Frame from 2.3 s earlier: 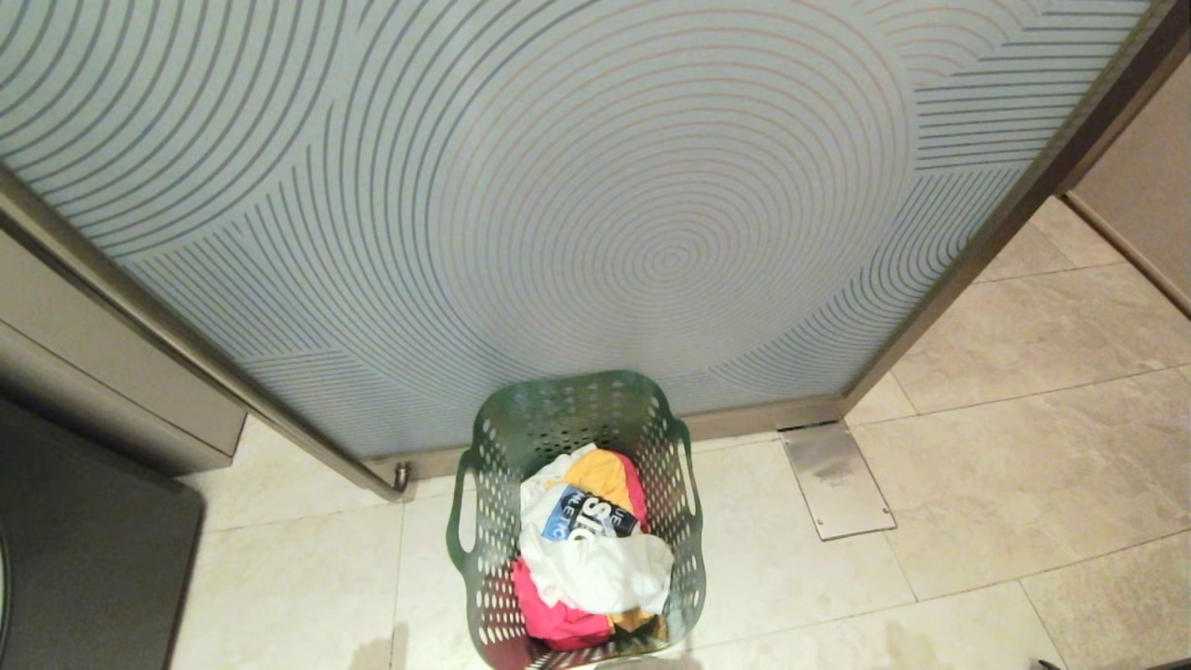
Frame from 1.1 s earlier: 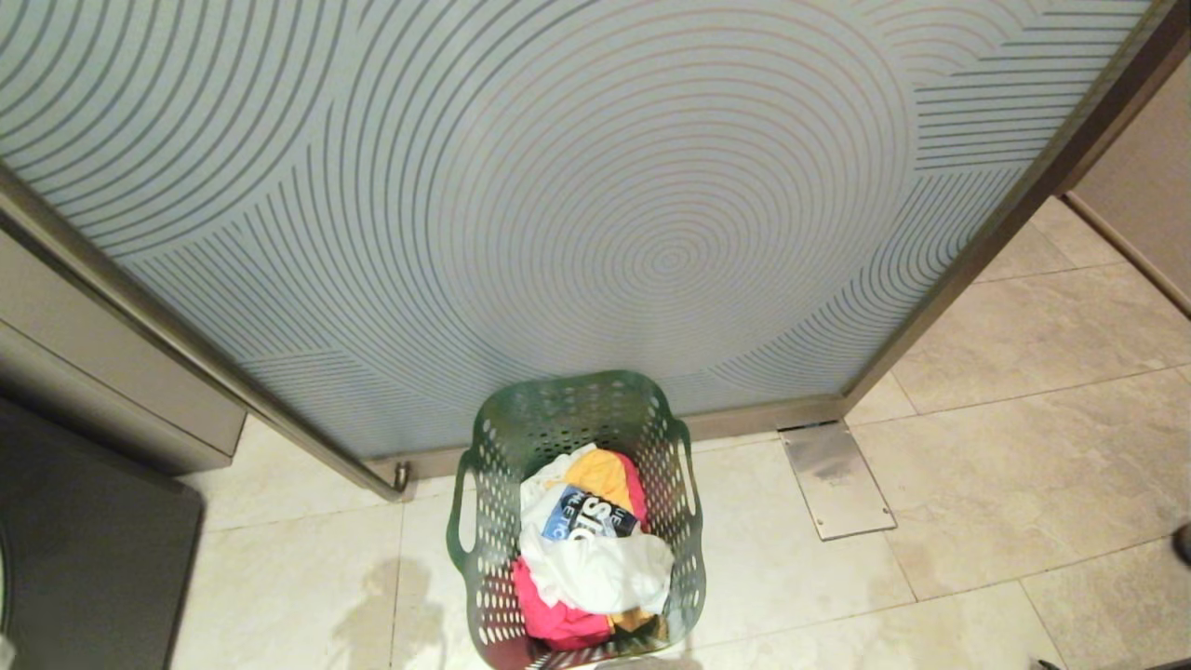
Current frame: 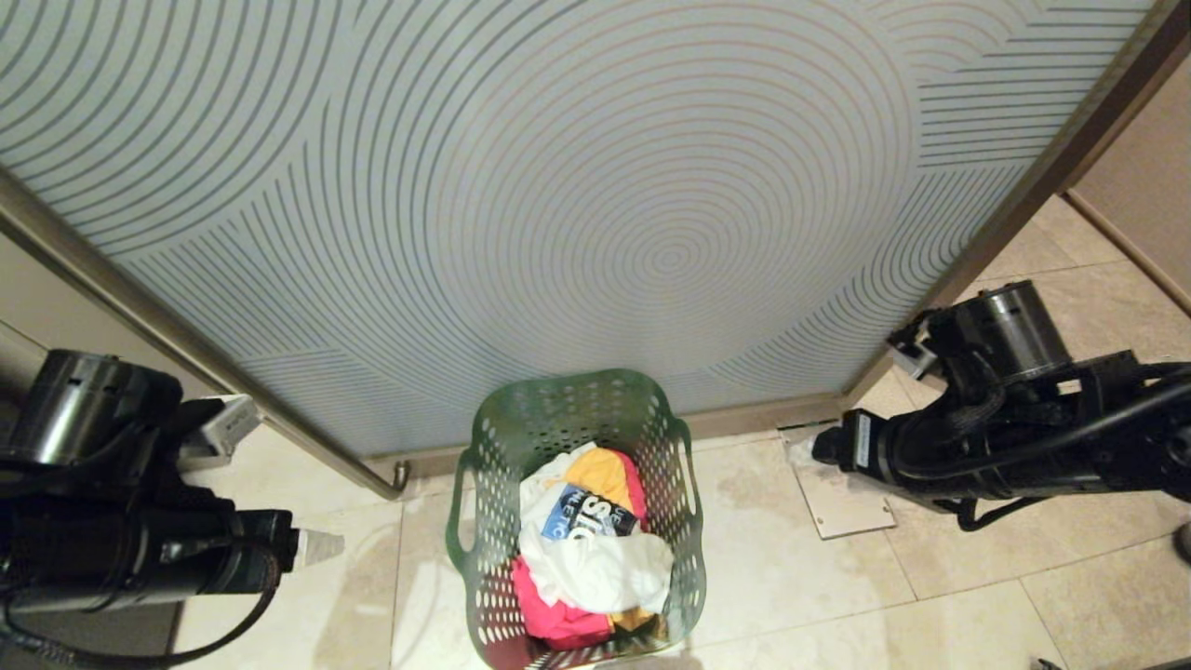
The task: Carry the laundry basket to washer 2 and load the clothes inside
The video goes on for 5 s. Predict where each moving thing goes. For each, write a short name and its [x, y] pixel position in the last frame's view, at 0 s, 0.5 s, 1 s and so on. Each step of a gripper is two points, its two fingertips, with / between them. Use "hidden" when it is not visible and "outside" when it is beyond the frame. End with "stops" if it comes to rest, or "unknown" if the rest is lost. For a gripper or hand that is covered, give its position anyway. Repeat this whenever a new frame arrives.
left gripper: [342, 542]/[342, 549] [392, 536]/[384, 543] [441, 531]/[426, 536] [489, 526]/[467, 530] [500, 523]/[476, 525] [501, 525]/[478, 526] [503, 527]/[479, 527] [513, 525]/[491, 527] [527, 525]/[515, 529] [542, 521]/[536, 527] [559, 511]/[554, 517]
right gripper: [787, 450]/[791, 458] [764, 448]/[773, 457] [740, 447]/[755, 455] [717, 445]/[737, 454] [687, 448]/[709, 457] [666, 442]/[691, 454] [645, 438]/[673, 451] [629, 437]/[652, 448] [617, 441]/[628, 448] [610, 444]/[615, 450] [606, 443]/[611, 449]

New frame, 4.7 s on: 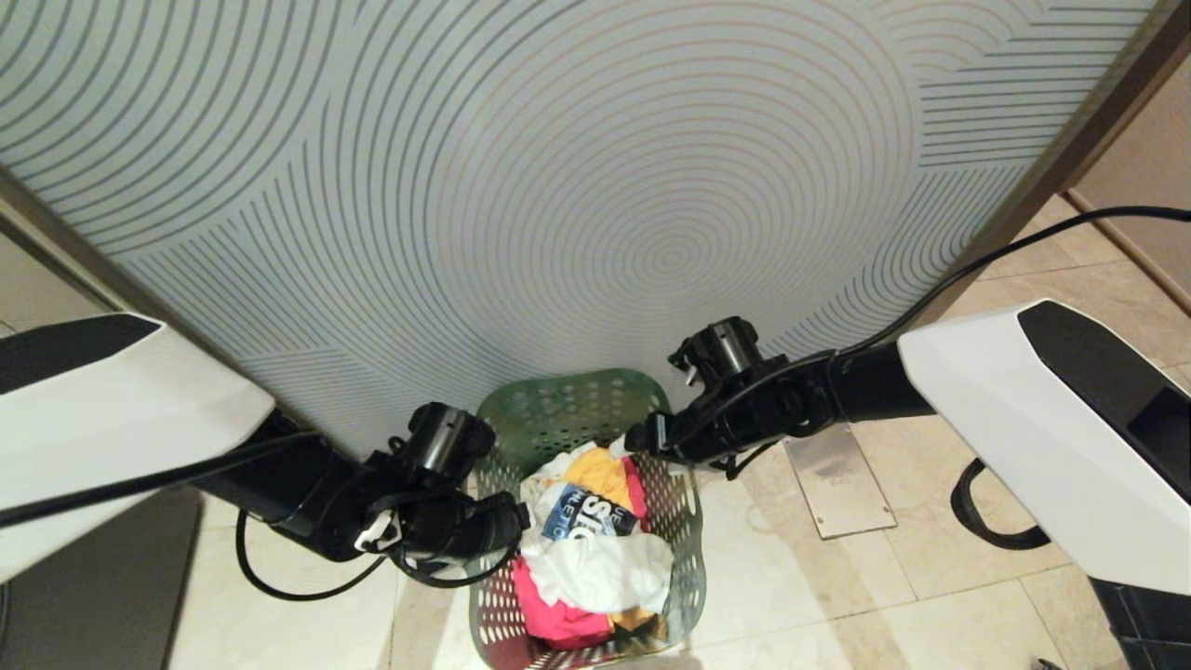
green perforated laundry basket: [584, 523] [590, 525] [595, 527] [599, 527] [603, 529] [607, 528] stops
left gripper: [547, 519]/[542, 525] [565, 507]/[559, 513] [577, 497]/[571, 502] [587, 499]/[582, 504] [588, 501]/[583, 506] [587, 504]/[581, 510] [594, 503]/[589, 509] [597, 495]/[591, 501] stops
right gripper: [608, 445]/[614, 450] [604, 443]/[610, 449] [597, 447]/[603, 452] [596, 454]/[601, 459] [605, 460]/[610, 465] [629, 468]/[634, 474] [626, 455]/[631, 461] [618, 433]/[621, 440] [616, 425]/[620, 432] stops

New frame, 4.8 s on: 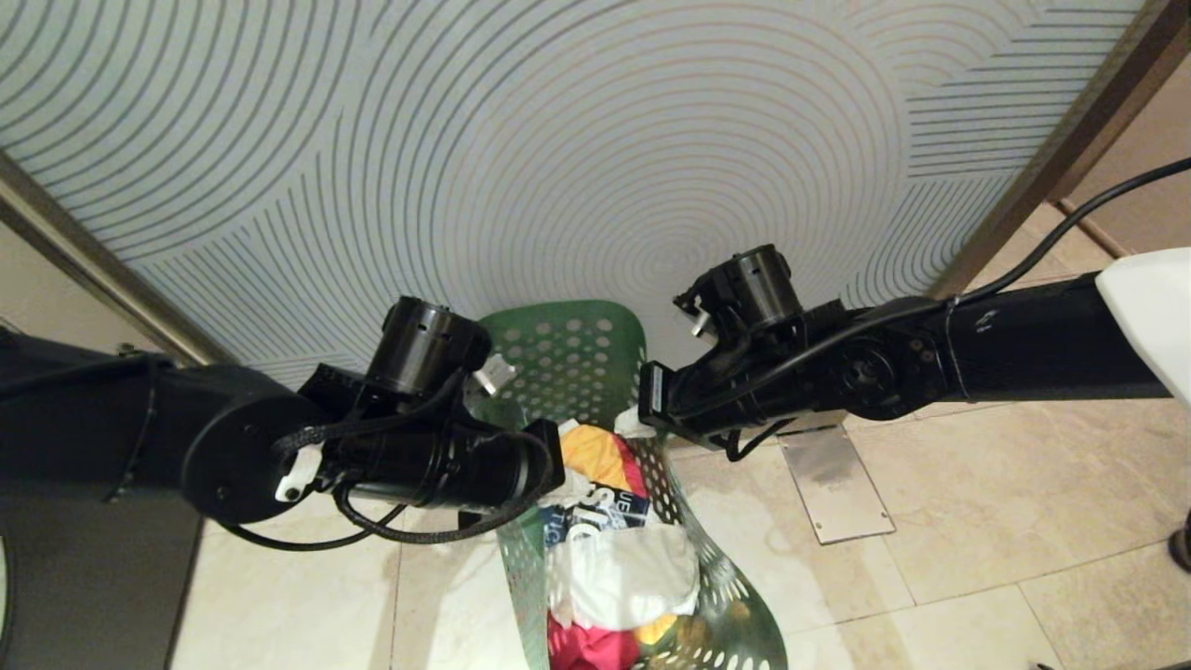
green perforated laundry basket: [610, 519] [610, 523] [609, 527] [606, 532] [606, 538] [608, 545] [612, 551] [615, 555] [607, 558] stops
left gripper: [594, 484]/[588, 493] [595, 492]/[589, 502] [598, 499]/[593, 508] [603, 502]/[597, 511] [607, 504]/[602, 514] [611, 506]/[605, 516] [612, 507]/[608, 518] stops
right gripper: [614, 423]/[618, 430] [611, 427]/[615, 434] [609, 431]/[613, 438] [610, 436]/[614, 443] [612, 440]/[615, 447] [613, 444]/[617, 451] [616, 449]/[620, 456] [618, 452]/[622, 460] [618, 456]/[622, 463] stops

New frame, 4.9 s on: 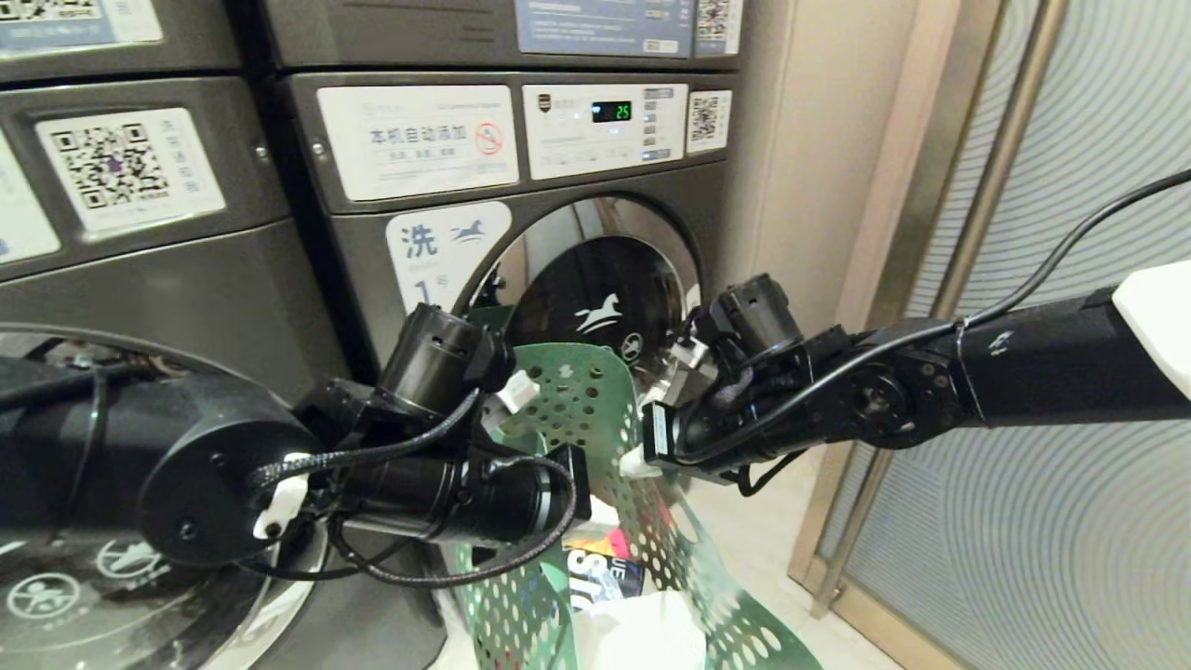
green perforated laundry basket: [605, 560] [606, 561] [607, 562] [608, 562] [609, 564] [611, 566] [612, 566] [635, 564] [691, 557] [751, 548] [788, 547]
left gripper: [618, 514]/[614, 523] [621, 517]/[617, 526] [624, 520]/[620, 529] [628, 522]/[624, 531] [629, 525]/[626, 534] [631, 524]/[627, 534] [633, 521]/[629, 530] [661, 499]/[657, 509] [718, 486]/[714, 496] [785, 493]/[780, 502] [819, 516]/[813, 523]
right gripper: [620, 462]/[623, 469] [621, 464]/[624, 471] [622, 465]/[625, 472] [621, 463]/[625, 471] [620, 463]/[624, 471] [621, 462]/[625, 469] [618, 462]/[622, 469] [646, 446]/[649, 454] [694, 421]/[698, 429] [740, 417]/[743, 424] [769, 430]/[772, 437]

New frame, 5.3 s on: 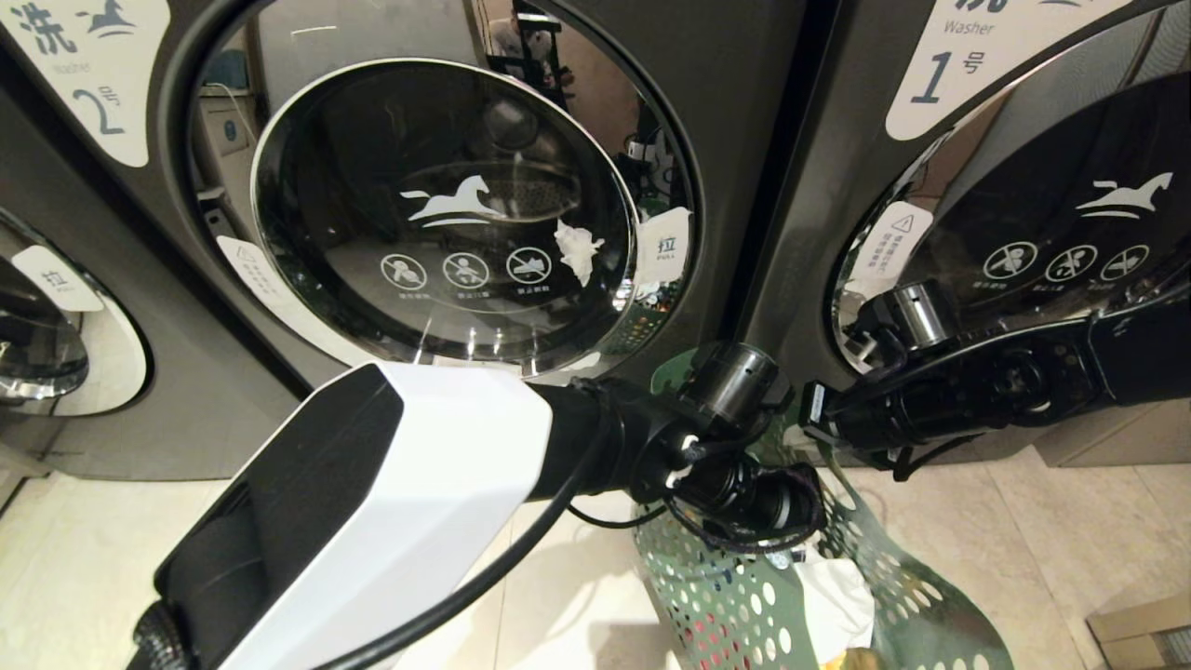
green perforated laundry basket: [804, 549] [806, 544] [805, 540] [800, 539] [791, 542] [778, 542] [771, 542] [775, 542] [780, 542] [797, 538] [825, 525]
left gripper: [824, 527]/[819, 534] [828, 538]/[822, 546] [825, 548]/[820, 556] [824, 554]/[818, 561] [824, 553]/[818, 561] [809, 550]/[803, 558] [786, 543]/[780, 549] [761, 529]/[755, 534] [752, 501]/[746, 506] [750, 483]/[745, 489] [756, 479]/[750, 485]
right gripper: [783, 432]/[787, 439] [794, 441]/[798, 449] [802, 451]/[806, 459] [802, 463]/[806, 470] [799, 471]/[802, 478] [795, 476]/[798, 483] [794, 481]/[798, 489] [809, 488]/[812, 496] [823, 492]/[826, 499] [857, 487]/[861, 494] [898, 470]/[902, 478]

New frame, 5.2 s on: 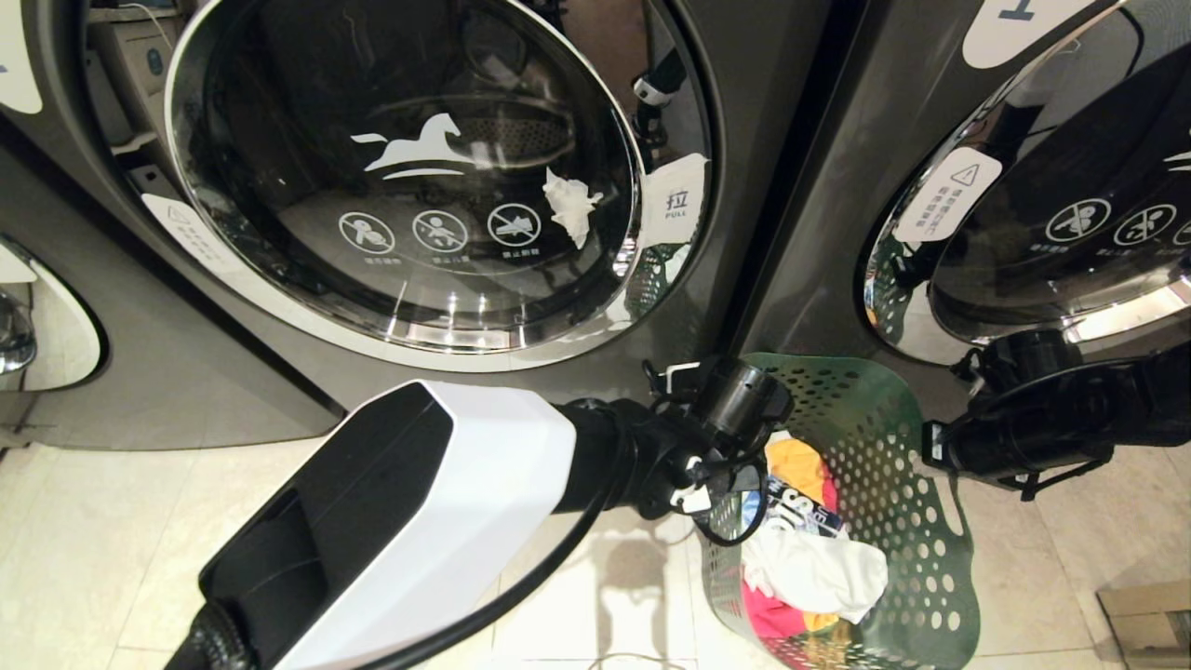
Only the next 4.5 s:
green perforated laundry basket: [837, 517] [862, 512] [879, 516] stops
left gripper: [759, 480]/[754, 486] [759, 480]/[754, 486] [767, 484]/[756, 487] [773, 487]/[753, 488] [774, 488]/[749, 488] [774, 489]/[748, 489] [773, 478]/[746, 480] [758, 449]/[731, 454] [714, 394]/[688, 406] [683, 363]/[657, 381]
right gripper: [912, 462]/[916, 469] [943, 453]/[947, 460] [957, 460]/[961, 468] [955, 467]/[963, 472] [950, 472]/[963, 475] [948, 476]/[964, 478] [957, 470]/[955, 474] [980, 463]/[960, 468] [1017, 462]/[994, 468] [1035, 469]/[1014, 476]

